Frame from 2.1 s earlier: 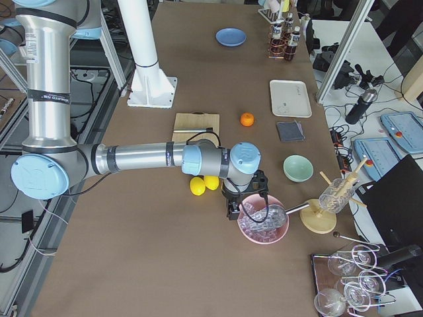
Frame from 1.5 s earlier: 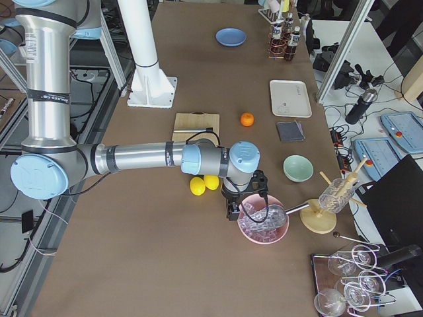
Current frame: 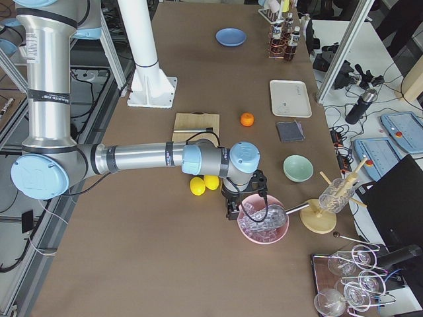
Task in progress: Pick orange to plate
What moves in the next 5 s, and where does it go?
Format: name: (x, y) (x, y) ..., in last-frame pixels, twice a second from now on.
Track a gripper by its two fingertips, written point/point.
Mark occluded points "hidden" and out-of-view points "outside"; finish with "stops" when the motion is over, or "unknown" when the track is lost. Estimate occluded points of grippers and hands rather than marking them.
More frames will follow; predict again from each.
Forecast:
blue plate: (231, 37) (231, 37) (231, 37) (231, 37) (231, 37) (231, 37) (231, 37) (231, 37) (231, 37) (233, 39) (234, 47)
robot's left gripper: outside outside outside outside/(226, 0) outside/(227, 3) (234, 15)/(232, 20) (235, 25)/(233, 29) (234, 29)/(232, 31) (233, 31)/(233, 31) (235, 30)/(235, 30) (234, 37)/(234, 38)
robot's right gripper: (224, 194)/(228, 216) (221, 194)/(226, 216) (221, 194)/(225, 216) (221, 192)/(227, 214) (222, 187)/(227, 209) (220, 187)/(227, 208) (217, 187)/(225, 208) (217, 187)/(224, 208) (216, 187)/(224, 208) (221, 182)/(228, 202) (236, 158)/(241, 177)

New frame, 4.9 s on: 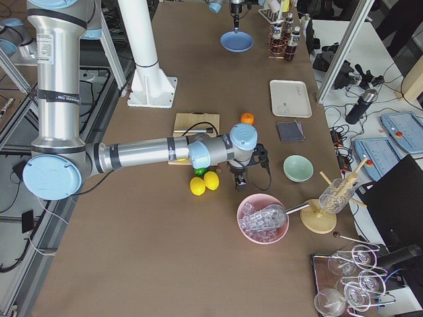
orange: (247, 120) (247, 120) (247, 120) (247, 120) (247, 119) (247, 116) (247, 114) (240, 106) (223, 92) (215, 93) (208, 93)
blue plate: (237, 42) (228, 62) (220, 81) (215, 91) (213, 96) stops
robot's left gripper: (235, 34)/(235, 34) (228, 50)/(228, 50) (218, 71)/(218, 71) (209, 84)/(209, 84) (208, 85)/(209, 87) (208, 81)/(210, 86) (208, 81)/(210, 86) (216, 71)/(219, 76) (231, 53)/(232, 58) (233, 51)/(234, 56) (233, 50)/(234, 55)
robot's right gripper: (231, 167)/(237, 186) (243, 135)/(247, 152) (242, 115)/(245, 130) (241, 109)/(243, 122) (243, 110)/(245, 122) (246, 111)/(248, 123) (246, 114)/(247, 124) (240, 98)/(240, 108) (215, 86)/(214, 95) (208, 88)/(207, 96) (210, 86)/(209, 97)

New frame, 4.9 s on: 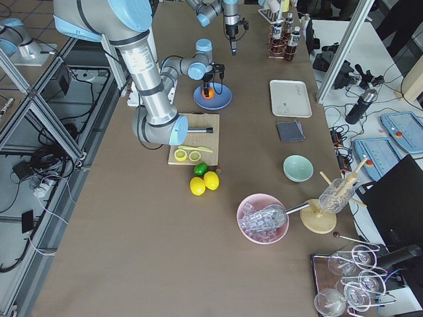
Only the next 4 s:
robot's left gripper: (232, 51)/(234, 56) (239, 38)/(239, 43) (244, 11)/(242, 16) outside outside stops
robot's right gripper: (208, 88)/(208, 97) (222, 91)/(221, 103) (234, 125)/(238, 138) (233, 174)/(240, 192) (229, 201)/(237, 223) (230, 202)/(238, 224) (231, 201)/(238, 223) stops

